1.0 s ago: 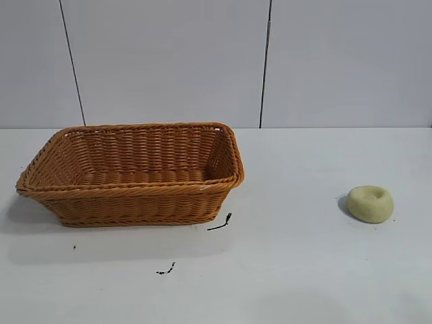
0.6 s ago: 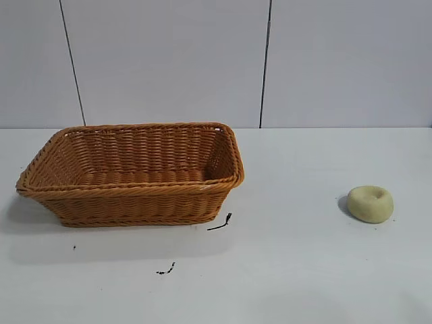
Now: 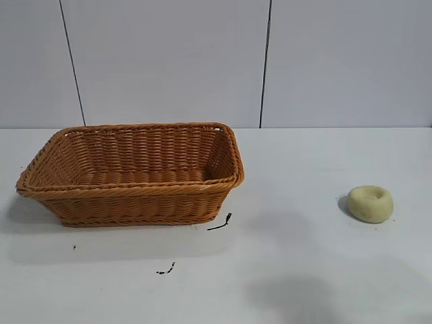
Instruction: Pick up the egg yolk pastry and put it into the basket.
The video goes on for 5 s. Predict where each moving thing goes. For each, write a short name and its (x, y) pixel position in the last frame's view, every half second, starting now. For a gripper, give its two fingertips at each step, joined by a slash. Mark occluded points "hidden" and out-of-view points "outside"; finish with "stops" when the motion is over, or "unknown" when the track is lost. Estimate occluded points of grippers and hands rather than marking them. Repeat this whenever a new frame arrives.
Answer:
pale yellow egg yolk pastry: (370, 204) (370, 204) (370, 204) (370, 204) (370, 204) (370, 203) (371, 201) (372, 193) (364, 91) (254, 67) (169, 136)
robot's right gripper: outside (426, 158)/outside (356, 150)/(397, 146) (350, 183)/(388, 179) (340, 197)/(377, 195) (339, 195)/(374, 193) (356, 200)/(374, 199) (366, 194)/(367, 194) (366, 91)/(367, 91) (250, 65)/(251, 65) (154, 129)/(155, 129)

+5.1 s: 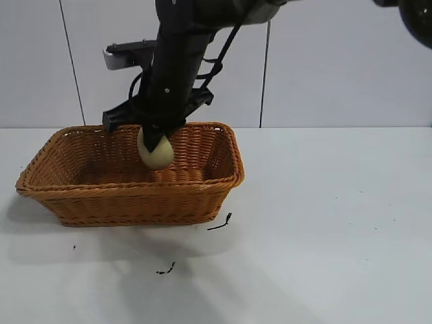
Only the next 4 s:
pale yellow egg yolk pastry: (155, 147) (156, 173) stops
robot's right gripper: (154, 141)/(155, 141) (138, 149)/(169, 141) (194, 73)/(228, 69) (339, 75)/(374, 74) (365, 79)/(403, 80) outside outside stops

